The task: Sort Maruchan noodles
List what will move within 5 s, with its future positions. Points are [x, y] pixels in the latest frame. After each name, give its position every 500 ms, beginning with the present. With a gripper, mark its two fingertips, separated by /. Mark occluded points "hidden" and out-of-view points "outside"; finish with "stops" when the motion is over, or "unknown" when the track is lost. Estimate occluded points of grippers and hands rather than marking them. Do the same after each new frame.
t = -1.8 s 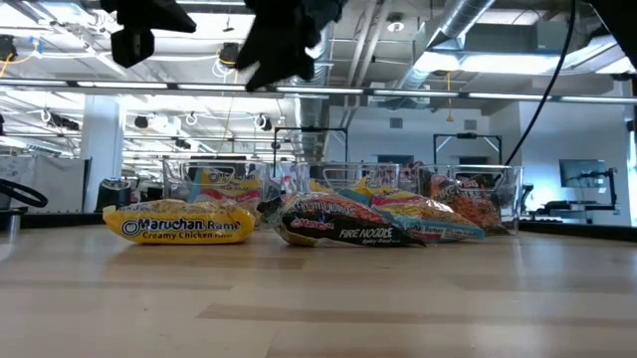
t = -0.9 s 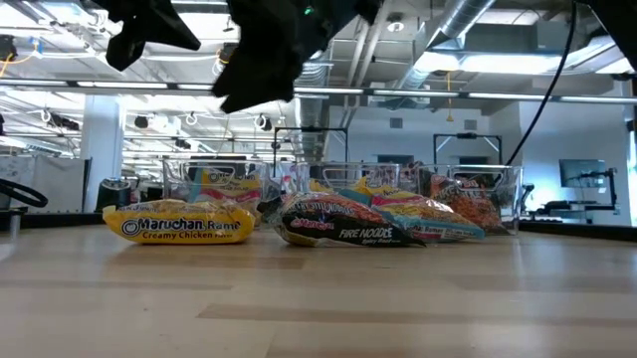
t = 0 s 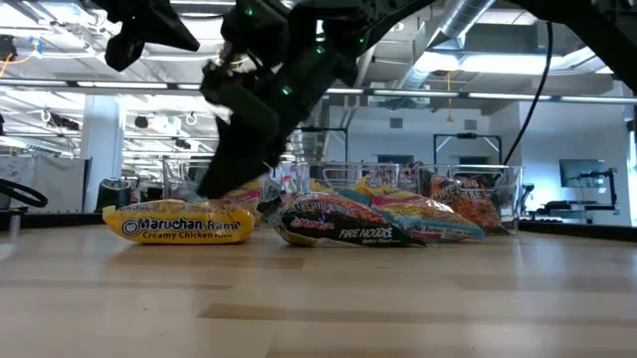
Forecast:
yellow creamy chicken ramen packet: [179, 222] [189, 216] [198, 209] [209, 168] [263, 128] [309, 90] [333, 118] [341, 162] [346, 183] [347, 186] [349, 192]
robot's left gripper: [199, 47]/[199, 47] [196, 52]/[196, 52] [196, 53]/[196, 53] [196, 53]/[196, 53] [196, 53]/[196, 53] [197, 53]/[197, 53] [195, 61]/[195, 61] [194, 69]/[194, 69] [192, 72]/[192, 72] stops
robot's right gripper: [196, 185]/[208, 192] [215, 213]/[225, 213] [221, 211]/[221, 211] [226, 151]/[227, 151] [272, 115]/[272, 115] [318, 65]/[318, 66] [334, 113]/[334, 113] [337, 157]/[337, 157] [345, 173]/[346, 173] [342, 172]/[344, 173] [336, 142]/[339, 149]

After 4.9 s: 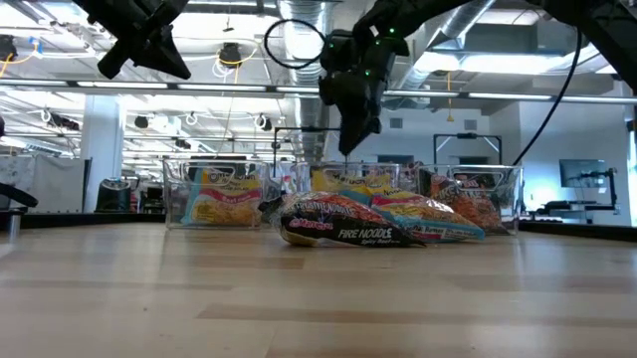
yellow creamy chicken ramen packet: [349, 191] [349, 195] [347, 202] [345, 208] stops
robot's left gripper: [190, 75]/[190, 75] [190, 75]/[190, 75] [190, 75]/[190, 75] [189, 75]/[189, 75] [189, 75]/[189, 75] [190, 76]/[194, 74] [196, 66]/[202, 61] [203, 59]/[207, 53] stops
robot's right gripper: [339, 149]/[342, 154] [337, 163]/[340, 172] [341, 177]/[345, 185] [341, 194]/[345, 197] [342, 183]/[346, 187] [340, 134]/[344, 141] [344, 79]/[348, 88] [399, 54]/[405, 62] [494, 52]/[503, 60] outside outside

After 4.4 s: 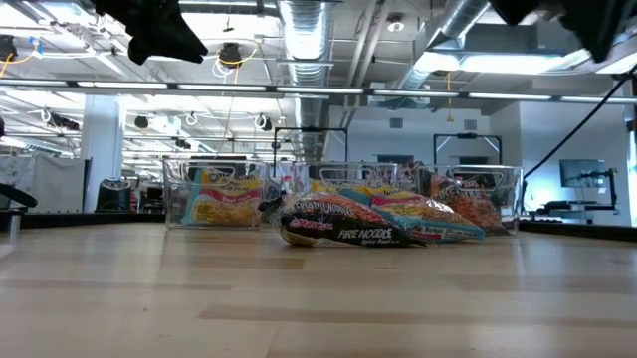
blue and yellow ramen packet: hidden hidden hidden hidden hidden hidden [588, 125] [494, 91] [407, 65] [369, 37] [357, 49]
robot's left gripper: [203, 59]/[206, 53] [203, 59]/[206, 53] [202, 61]/[207, 53] [200, 64]/[205, 55] [200, 64]/[205, 55] [193, 73]/[199, 65] [194, 72]/[200, 62] [215, 86]/[226, 67] [256, 72]/[265, 47] [276, 63]/[284, 36] [280, 57]/[287, 32]
robot's right gripper: [599, 46]/[609, 60] outside outside outside outside outside outside [518, 56]/[518, 56] [420, 59]/[420, 60] [374, 17]/[374, 17] [371, 35]/[371, 35]

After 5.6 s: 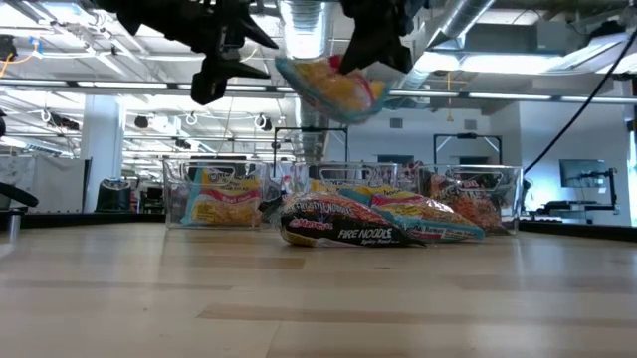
blue and yellow ramen packet: [333, 87] [297, 84] [289, 77] [284, 68] [280, 58] [276, 48] [280, 52] [286, 47] [288, 40] [276, 40] [255, 62]
robot's left gripper: [270, 73]/[276, 47] [260, 74]/[266, 46] [258, 66]/[262, 36] [257, 63]/[261, 33] [254, 57]/[256, 25] [251, 52]/[252, 18] [256, 41]/[256, 34] [258, 35]/[258, 35] [261, 33]/[261, 33] [254, 33]/[254, 33] [222, 54]/[222, 54]
robot's right gripper: [342, 71]/[342, 71] [310, 66]/[310, 66] [303, 60]/[303, 60] [294, 52]/[294, 52] [284, 34]/[284, 34] [275, 27]/[275, 27] [278, 32]/[278, 32] [281, 34]/[284, 42] outside/[305, 18] outside outside

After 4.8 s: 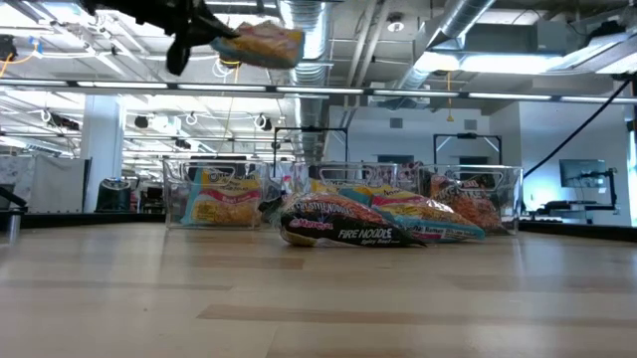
blue and yellow ramen packet: [260, 45] [247, 88] [234, 132] [224, 170] [227, 183] [229, 197] stops
robot's left gripper: [237, 38]/[237, 38] [212, 88]/[212, 87] [202, 132]/[202, 132] [204, 156]/[204, 156] [202, 173]/[209, 165] [208, 165]/[218, 153] [222, 129]/[229, 113] [178, 163]/[186, 154] [169, 180]/[179, 176] [170, 164]/[181, 155] [205, 77]/[211, 63]

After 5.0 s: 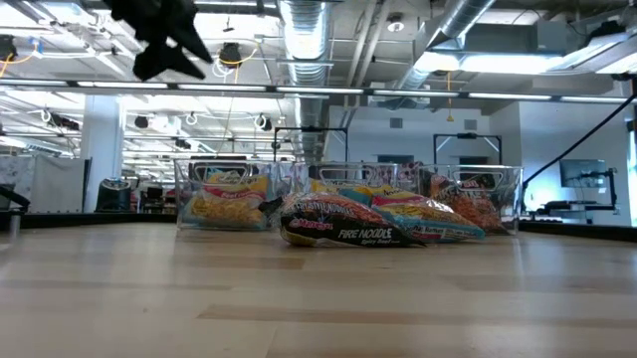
black fire noodle packet: [338, 221] [338, 221] [338, 221] [338, 221] [341, 221] [346, 220] [351, 220] [346, 200] [328, 119] [379, 66] [436, 81]
robot's left gripper: [205, 77]/[211, 63] [209, 34]/[208, 13] outside outside [182, 14]/outside [182, 14]/outside [183, 13]/outside [183, 13]/outside [183, 13]/outside [189, 22]/outside [200, 36]/[201, 19]
robot's right gripper: outside outside outside outside [316, 85]/[316, 108] [321, 169]/[323, 175] [334, 209]/[336, 208] [333, 202]/[333, 202] [304, 92]/[305, 93] [361, 36]/[362, 36] [423, 51]/[423, 51]

